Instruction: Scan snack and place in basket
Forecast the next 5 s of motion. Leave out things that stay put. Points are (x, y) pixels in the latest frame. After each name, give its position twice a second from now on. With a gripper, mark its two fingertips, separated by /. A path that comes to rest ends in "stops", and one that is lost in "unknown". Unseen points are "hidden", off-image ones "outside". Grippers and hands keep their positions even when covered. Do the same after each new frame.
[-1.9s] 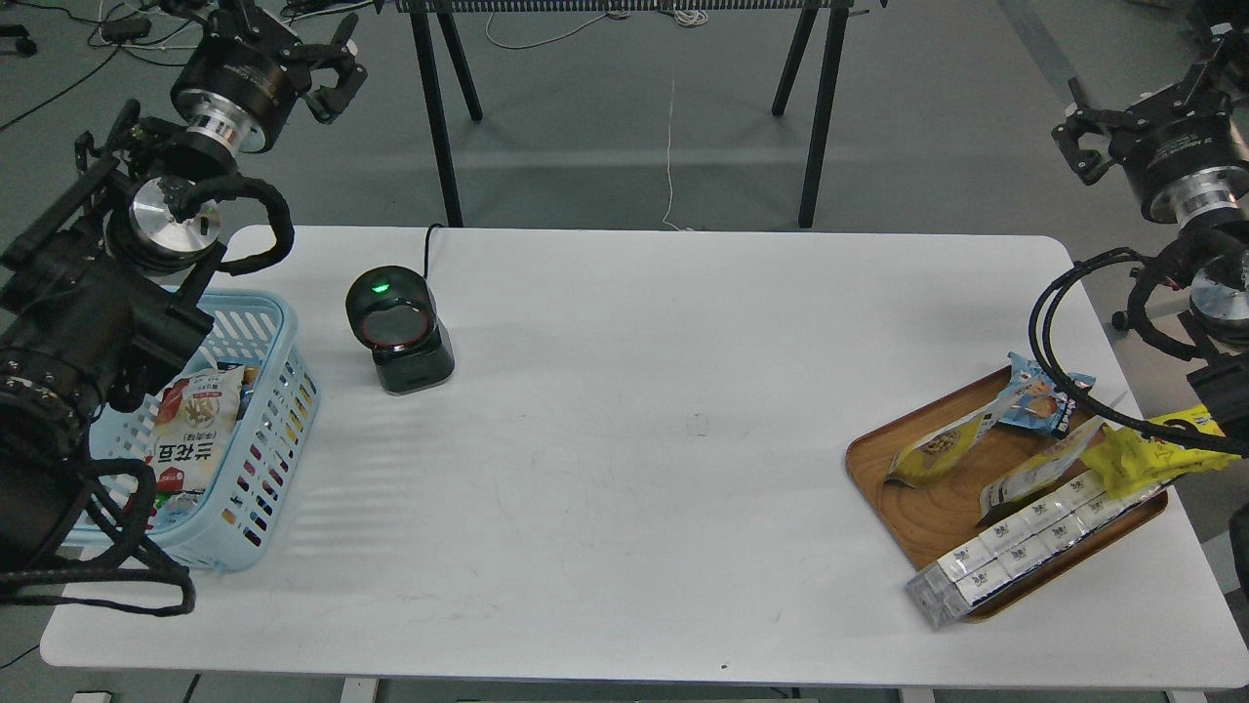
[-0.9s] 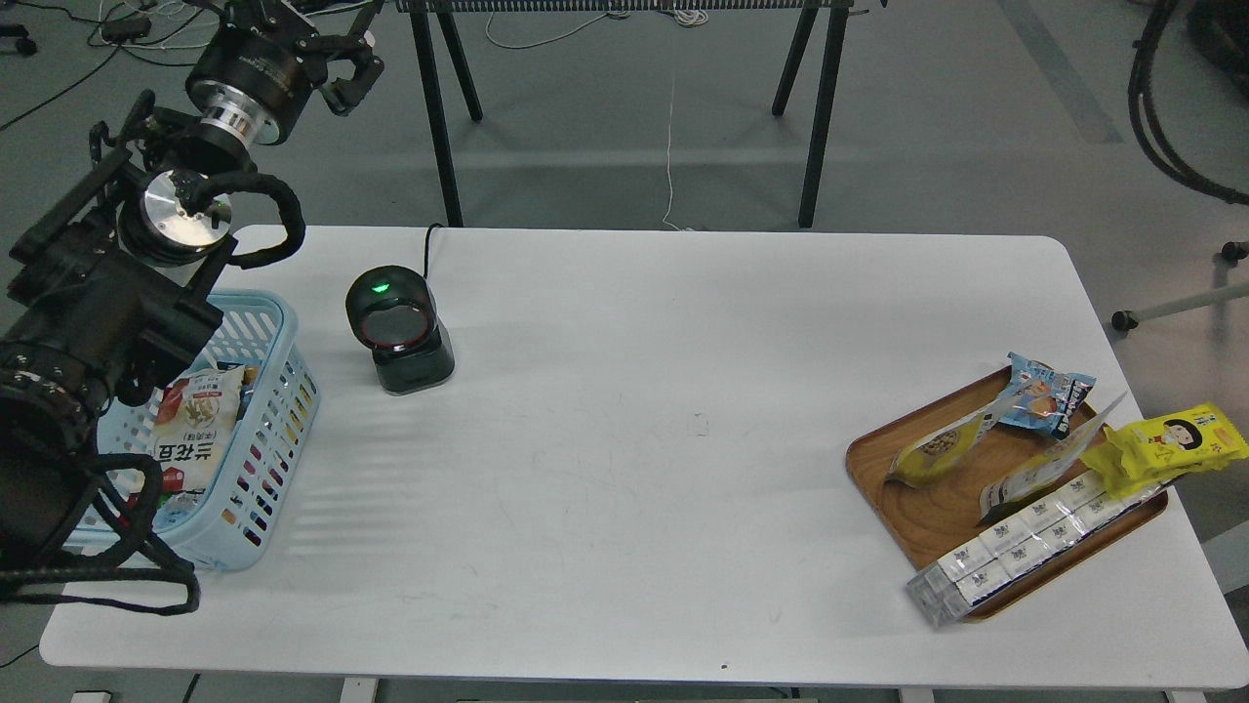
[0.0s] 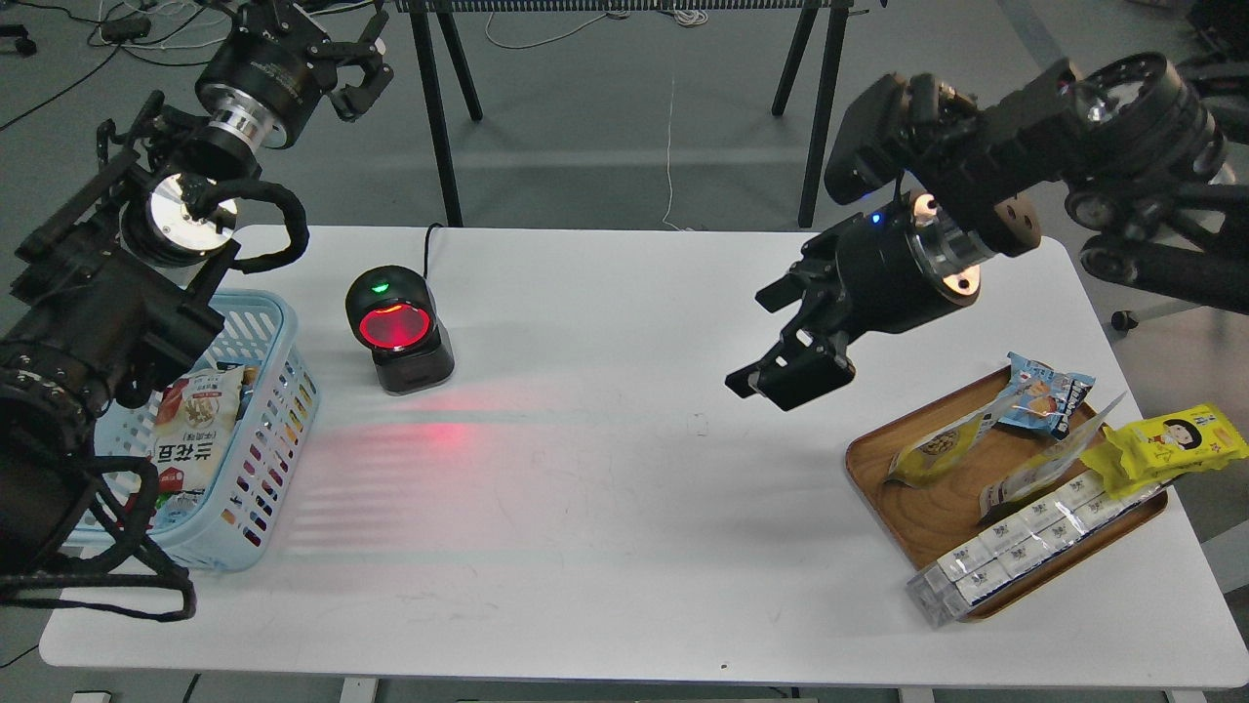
yellow and white snack pouch: (948, 443) (948, 443) (948, 443) (948, 445) (942, 433) (892, 373) (765, 367) (656, 414) (599, 441) (574, 451) (604, 462)
robot's right gripper: (724, 378)/(755, 305) (940, 472)/(940, 387) (979, 456)/(983, 405) (979, 439)/(981, 407) (984, 417)/(985, 416) (952, 366)/(952, 365) (805, 343)/(806, 342) (690, 383)/(690, 382) (636, 416)/(636, 415) (614, 423)/(614, 421) (608, 425)/(608, 422)

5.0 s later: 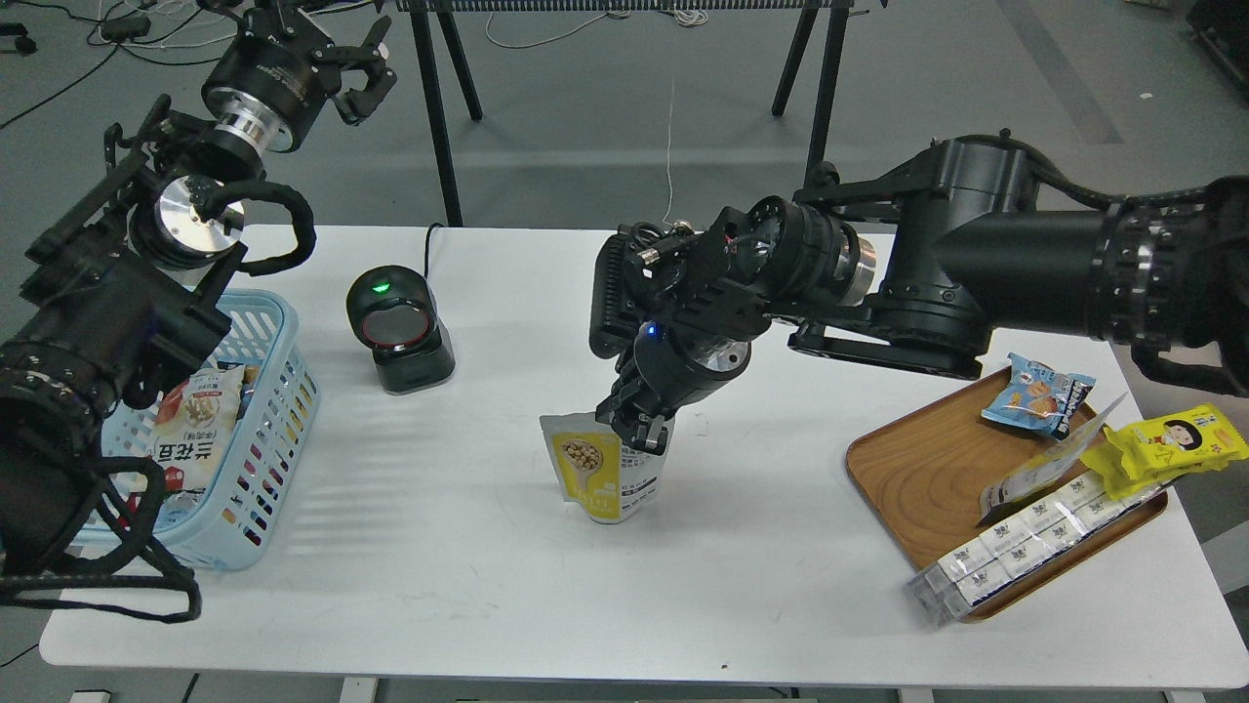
robot's left gripper: outside/(393, 41) outside/(394, 40) outside/(371, 25) outside/(369, 2) outside outside (693, 57)/(623, 44) (671, 341)/(631, 258) (629, 468)/(606, 387) (618, 451)/(605, 414) (603, 439)/(603, 439)
robot's right gripper: (608, 425)/(608, 422) (602, 435)/(606, 397) (627, 371)/(639, 318) (689, 225)/(733, 161) outside/(934, 33) outside/(1101, 39) outside/(1202, 11) outside/(1191, 119) (1157, 45)/(1059, 105) (1130, 22)/(1032, 84) (1138, 0)/(1037, 64)

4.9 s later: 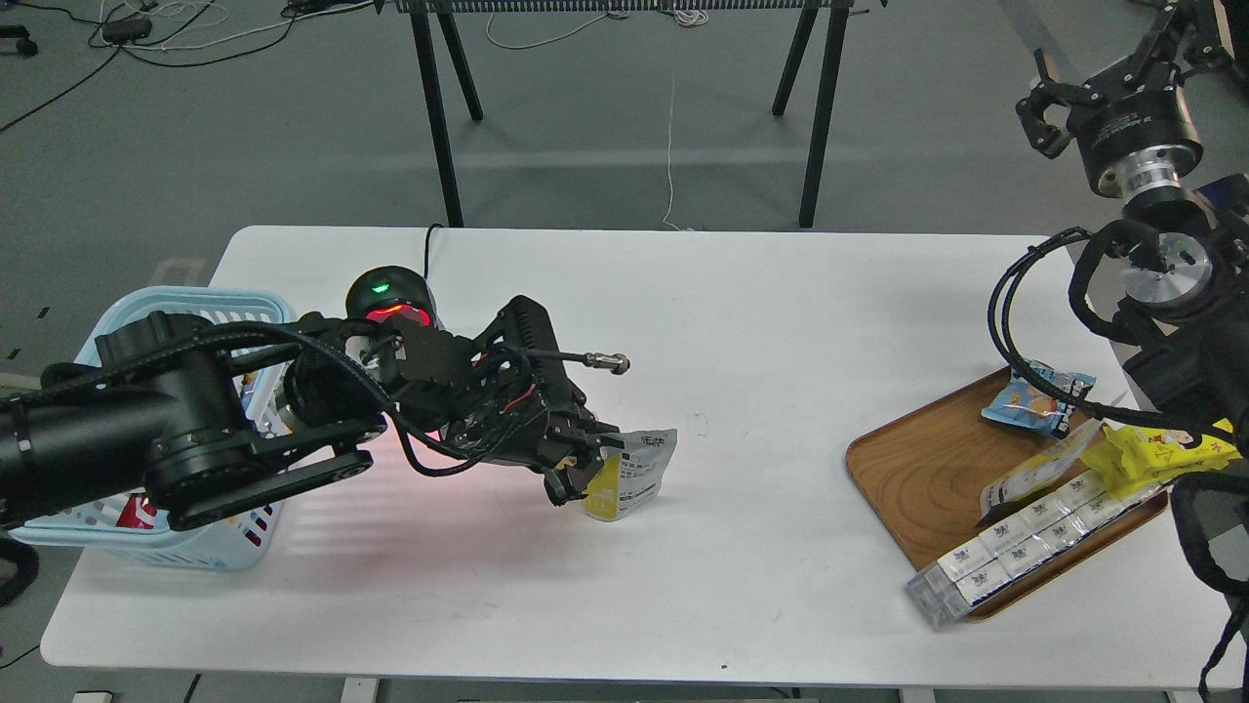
yellow and white snack pouch: (619, 471) (622, 465) (516, 412) (471, 393) (448, 373) (448, 360) (447, 367) (451, 373) (453, 370) (451, 360) (443, 342)
robot's left gripper: (604, 442)/(603, 438) (608, 437)/(608, 437) (494, 383)/(494, 383) (425, 368)/(425, 368) (430, 344)/(430, 344) (422, 330)/(422, 330) (427, 340)/(427, 340) (427, 344)/(427, 344) (431, 343)/(431, 343) (428, 329)/(428, 329) (422, 313)/(422, 313)
robot's right gripper: (1137, 2)/(1036, 65) outside/(1048, 62) (1154, 15)/(1053, 78) (1147, 30)/(1048, 92) stops

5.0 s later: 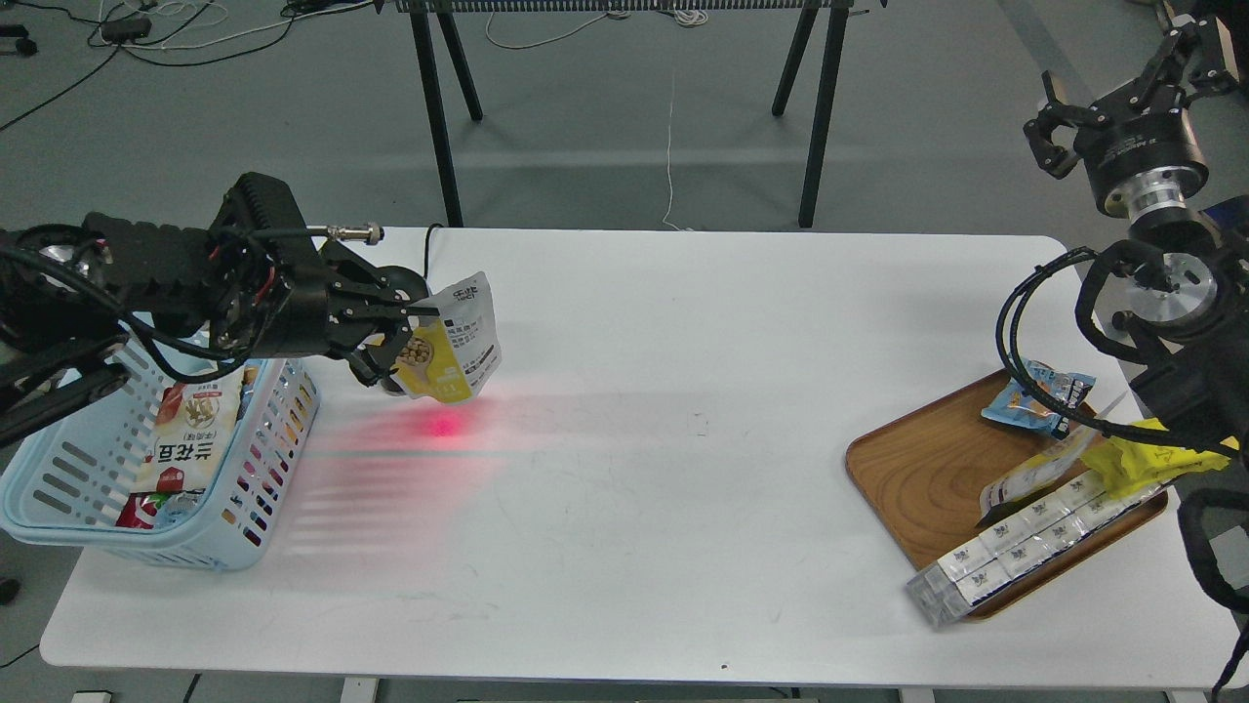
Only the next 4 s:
yellow and white snack pouch: (443, 342) (446, 351) (450, 360) (366, 321) (183, 324) (112, 385) (110, 442) (109, 453) (109, 453)
robot's left gripper: (421, 313)/(421, 313) (403, 324)/(403, 324) (421, 326)/(421, 326) (378, 312)/(378, 312) (72, 257)/(72, 257) (43, 372)/(36, 362) (113, 348)/(52, 272) outside/(134, 16) outside
robot's right gripper: (1142, 27)/(1044, 88) (1144, 28)/(1045, 89) (1147, 28)/(1048, 90) (1150, 33)/(1051, 93) (1156, 33)/(1056, 93) (1155, 33)/(1055, 94) (1163, 32)/(1063, 93) (1211, 7)/(1102, 71) outside/(1143, 43)

